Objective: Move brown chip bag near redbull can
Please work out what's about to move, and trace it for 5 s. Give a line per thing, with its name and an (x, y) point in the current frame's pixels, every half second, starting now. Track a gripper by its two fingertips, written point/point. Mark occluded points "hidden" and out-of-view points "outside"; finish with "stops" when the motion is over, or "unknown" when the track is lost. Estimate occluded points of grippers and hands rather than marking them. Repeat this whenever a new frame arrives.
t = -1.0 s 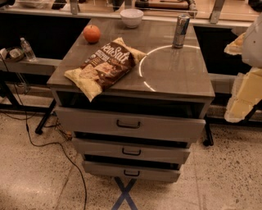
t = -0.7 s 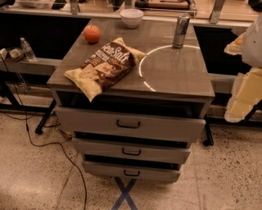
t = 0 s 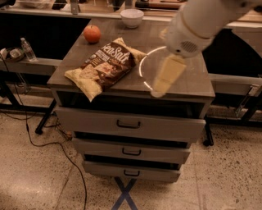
brown chip bag: (106, 67) (106, 67) (106, 67) (106, 67) (106, 67) (105, 67) (104, 67) (108, 63) (126, 57) (125, 55) (135, 48)
robot gripper: (157, 95)/(161, 35) (132, 84)/(137, 28) (127, 82)/(134, 27) (120, 77)/(130, 27) (111, 69)/(127, 31) (107, 65)/(123, 39) (109, 67)/(120, 55) (120, 58)/(124, 55) (135, 46)/(136, 46) (134, 44)/(136, 44) (144, 36)/(145, 36)

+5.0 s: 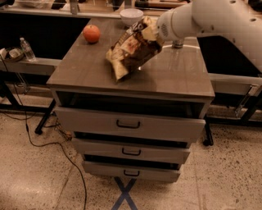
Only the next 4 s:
brown chip bag: (135, 48) (153, 36) (170, 28) (182, 35) (183, 42) (183, 45) (184, 46) stops
robot gripper: (144, 36)/(145, 36) (162, 24)/(164, 24) (179, 17)/(180, 17) (192, 25)/(193, 25) (194, 34)/(196, 34) (193, 40)/(196, 40) (189, 42)/(196, 43) (185, 45)/(195, 45) (184, 47)/(196, 46)

